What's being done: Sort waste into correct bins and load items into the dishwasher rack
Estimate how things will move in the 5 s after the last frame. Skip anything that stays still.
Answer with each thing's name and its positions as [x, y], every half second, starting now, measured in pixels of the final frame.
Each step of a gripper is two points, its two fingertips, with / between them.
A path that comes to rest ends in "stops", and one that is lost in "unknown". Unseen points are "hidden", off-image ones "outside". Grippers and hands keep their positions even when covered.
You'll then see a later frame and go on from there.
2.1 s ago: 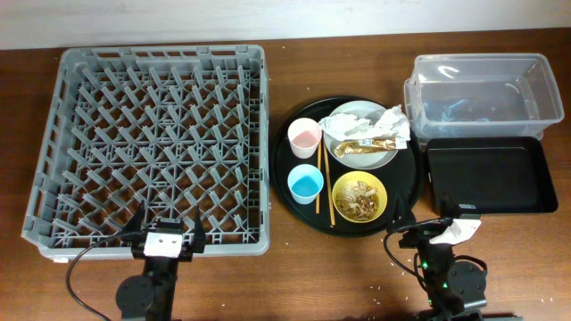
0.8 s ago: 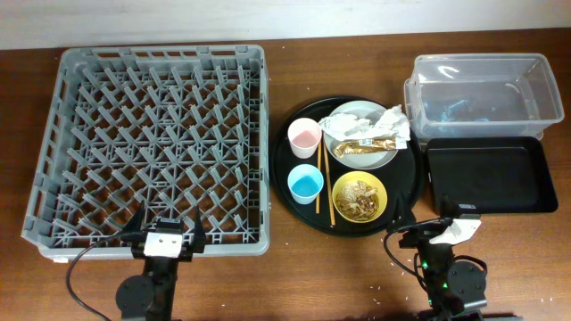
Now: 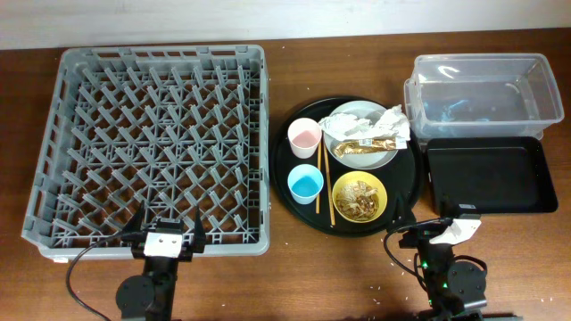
crumpled white napkin: [368, 126] [368, 126] [368, 126] [368, 126] [368, 126] [368, 126] [368, 126] [368, 126] [369, 126] [399, 121] [449, 111]
gold wrapper: [368, 146] [368, 146] [368, 146] [368, 146] [368, 146] [368, 146] [368, 146] [366, 146] [363, 146] [396, 134] [451, 114]
robot's right gripper: [400, 191]/[441, 194] [402, 190]/[443, 192] [401, 189]/[442, 190] [398, 190]/[439, 190] [391, 167]/[435, 166] [368, 137]/[411, 141] [366, 98]/[401, 104] [355, 123]/[379, 153] [364, 131]/[373, 142] [402, 87]/[403, 87] [471, 71]/[487, 89]

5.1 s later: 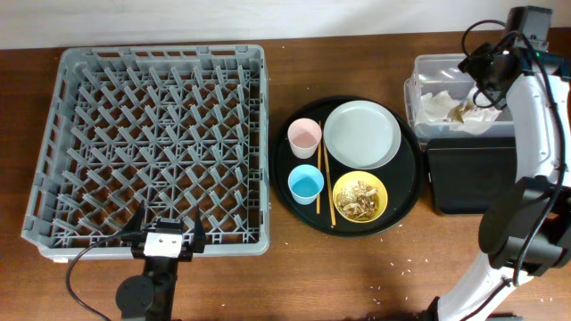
gold wrapper: [462, 110] hidden [450, 105] stops
yellow bowl: [360, 197] [360, 197] [360, 197] [360, 197] [363, 197] [382, 188] [448, 146] [474, 149] [481, 149] [490, 146] [498, 145]
food scraps: [359, 201] [359, 201] [359, 201] [359, 201] [362, 200] [381, 192] [451, 153] [481, 164] [481, 179] [479, 183] [479, 184]
robot's right gripper: [471, 66]/[495, 91] [397, 132]/[435, 144] [336, 174]/[363, 174] [331, 177]/[355, 179] [335, 177]/[344, 180] [344, 191]/[344, 191] [430, 132]/[430, 133] [477, 129]/[477, 129] [494, 140]/[494, 140] [517, 135]/[517, 135] [521, 134]/[521, 135]

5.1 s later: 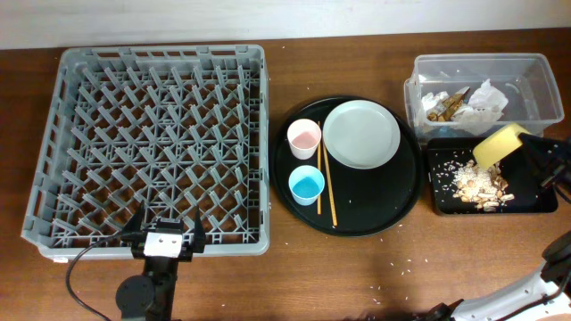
yellow bowl: [500, 145] [446, 151] [394, 179] [364, 196] stops
robot's right gripper: [521, 136]/[521, 136] [444, 140]/[444, 140] [356, 192]/[356, 192] [342, 165]/[355, 164] [323, 111]/[341, 116] [324, 113]/[338, 118] [324, 116]/[336, 119] [336, 106]/[350, 110] [350, 118]/[366, 121] [347, 119]/[365, 121] [340, 118]/[371, 122]

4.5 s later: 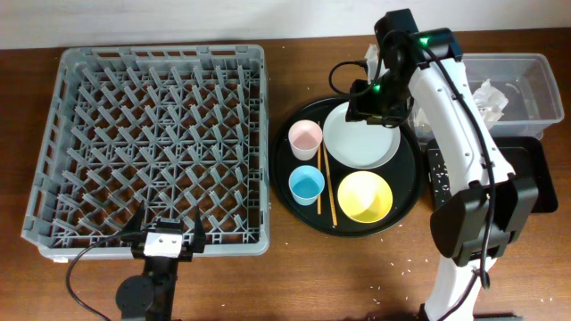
robot's right gripper: [347, 119]/[365, 121] [340, 118]/[371, 122] [324, 118]/[357, 119] [312, 114]/[345, 113] [314, 112]/[348, 109] [320, 104]/[341, 103] [320, 111]/[341, 110] [319, 111]/[340, 110] [311, 108]/[332, 109] [315, 120]/[333, 122] [321, 137]/[321, 137]

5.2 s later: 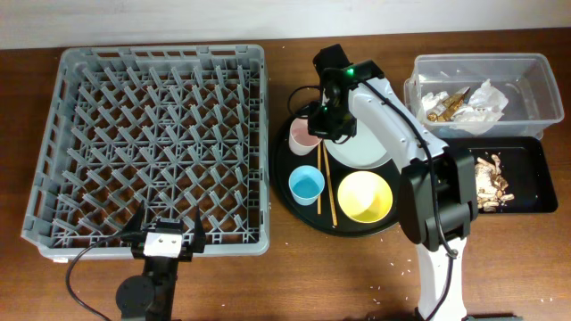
pink cup: [305, 136] [307, 114] [307, 96] [274, 111] [250, 119] [244, 124] [237, 157] hidden [237, 182] stops
robot's left gripper: [144, 202]/[195, 207] [152, 202]/[201, 207] [167, 192]/[170, 176] [247, 130]/[247, 115] [250, 142]/[251, 124] [246, 132]/[249, 124] [214, 172]/[245, 168] [218, 188]/[256, 190] [217, 198]/[261, 199] [156, 174]/[212, 166] [142, 210]/[200, 202]
robot's right gripper: [320, 135]/[320, 135] [341, 107]/[341, 107] [327, 97]/[327, 97] [287, 112]/[287, 112] [259, 123]/[259, 123] [261, 123]/[277, 122] [347, 113]/[374, 115] [350, 116]/[378, 118] [353, 112]/[379, 114] [366, 84]/[397, 86] [375, 62]/[408, 69]

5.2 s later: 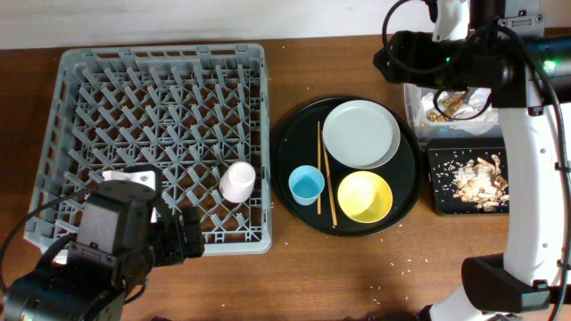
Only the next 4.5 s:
blue cup: [305, 184] [305, 184] [305, 184] [305, 184] [305, 184] [305, 184] [306, 180] [308, 157] [303, 121] [282, 115]
robot's left gripper: [139, 223]/[198, 215] [139, 223]/[198, 215] [139, 223]/[198, 215] [139, 223]/[198, 216] [139, 223]/[198, 216] [139, 235]/[197, 228] [148, 207]/[205, 200] [185, 163]/[236, 156] [267, 114]/[282, 102] [287, 123]/[291, 114]
robot's right gripper: [376, 60]/[408, 66] [376, 62]/[408, 68] [376, 64]/[408, 70] [375, 67]/[407, 74] [367, 69]/[398, 77] [324, 153]/[352, 154] [313, 181]/[328, 182] [331, 145]/[331, 145] [326, 119]/[326, 119] [296, 114]/[296, 114]

